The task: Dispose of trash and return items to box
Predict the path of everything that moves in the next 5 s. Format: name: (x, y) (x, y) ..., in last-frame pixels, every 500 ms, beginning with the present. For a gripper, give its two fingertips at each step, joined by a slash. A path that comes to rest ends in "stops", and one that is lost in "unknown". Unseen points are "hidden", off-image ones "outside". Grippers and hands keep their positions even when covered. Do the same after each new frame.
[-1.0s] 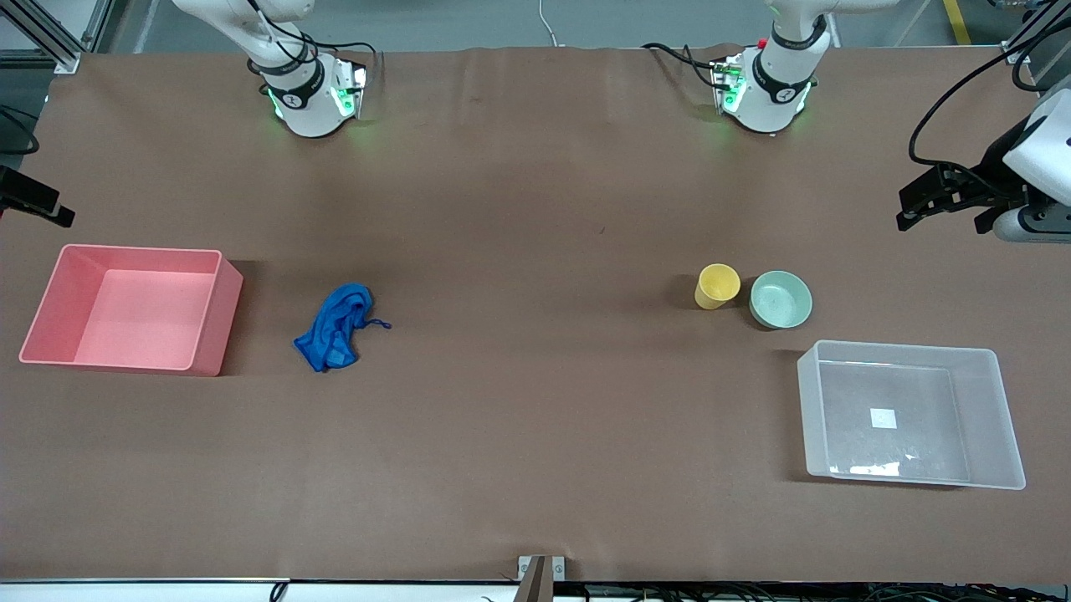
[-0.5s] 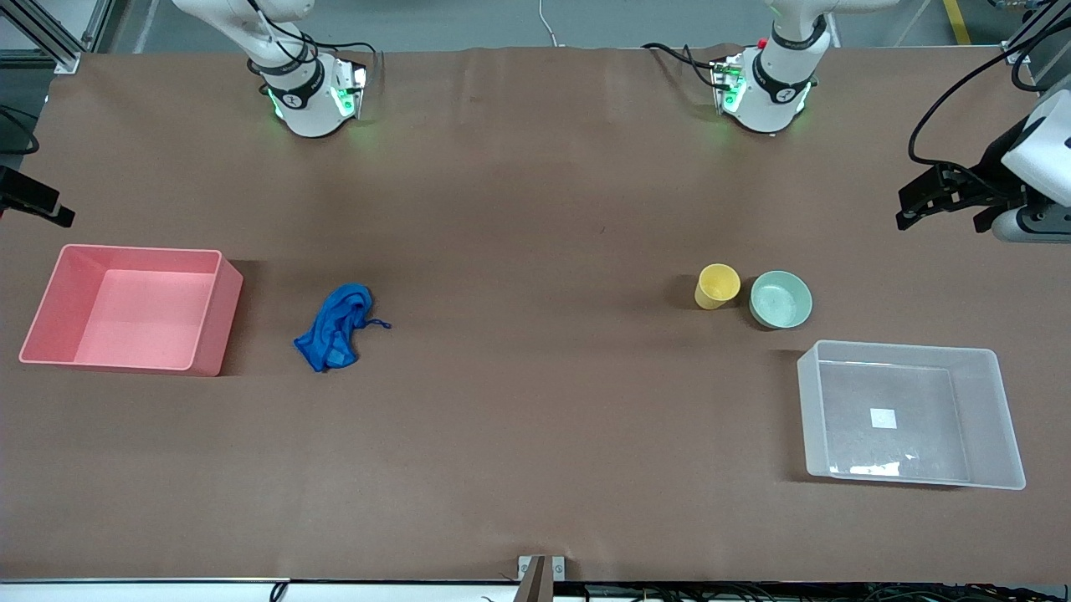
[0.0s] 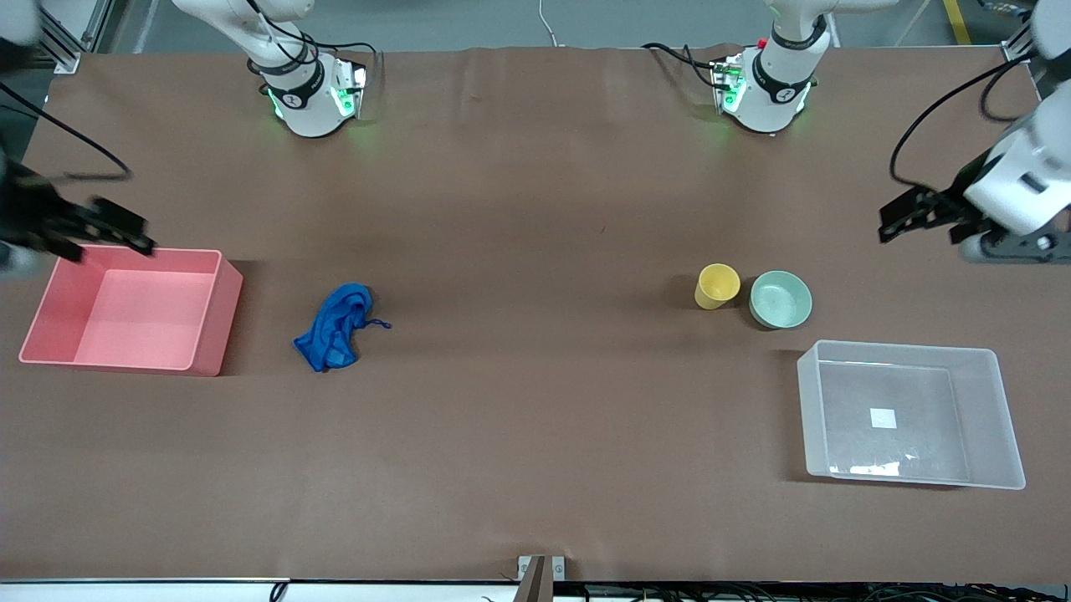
blue cloth: (336, 328) (336, 328) (336, 328) (337, 327) (325, 325) (245, 315) (147, 305) (89, 303) (142, 314) (155, 323) (159, 326)
mint green bowl: (780, 299) (780, 299) (780, 299) (779, 301) (788, 309) (845, 345) (888, 389) (884, 412) (865, 413) stops
robot's left gripper: (884, 238)/(948, 239) (819, 273)/(868, 272) (784, 286)/(826, 284) (784, 304)/(810, 303) (803, 305)/(805, 305) (862, 305)/(864, 304) (914, 393)/(916, 393) (905, 413)/(907, 413) (884, 411)/(888, 411) (899, 402)/(925, 400) (898, 338)/(955, 340)
robot's right gripper: (84, 256)/(149, 249) (241, 336)/(292, 325) (291, 346)/(335, 335) (302, 343)/(343, 332) (319, 338)/(334, 334) (278, 330)/(284, 329) (105, 313)/(113, 311) (62, 317)/(69, 315) (116, 323)/(131, 319) (92, 324)/(140, 315) (108, 305)/(161, 308)

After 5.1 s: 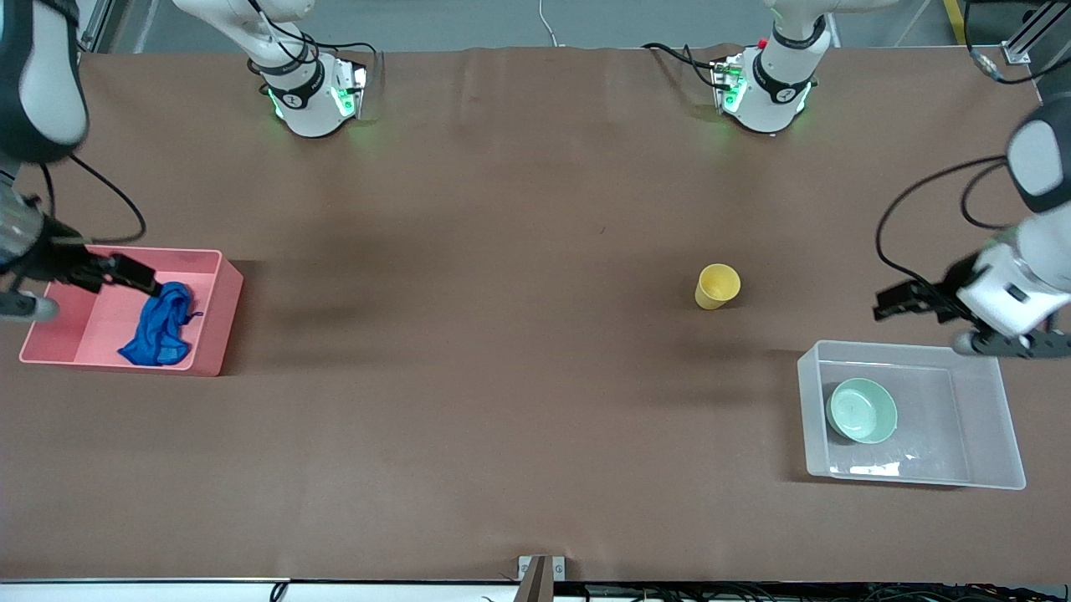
yellow cup: (718, 286) (718, 286) (718, 286) (718, 287) (736, 302) (830, 368) (864, 389) (878, 396) stops
robot's left gripper: (879, 317)/(936, 319) (782, 283)/(833, 286) (726, 279)/(766, 283) (718, 289)/(739, 292) (738, 297)/(739, 298) (847, 370)/(849, 370) (908, 407)/(910, 407) (894, 401)/(898, 402) (915, 408)/(951, 413) (970, 328)/(1037, 334) (947, 226)/(1021, 230)
robot's right gripper: (102, 289)/(157, 292) outside/(57, 218) (9, 204)/(76, 212) stops

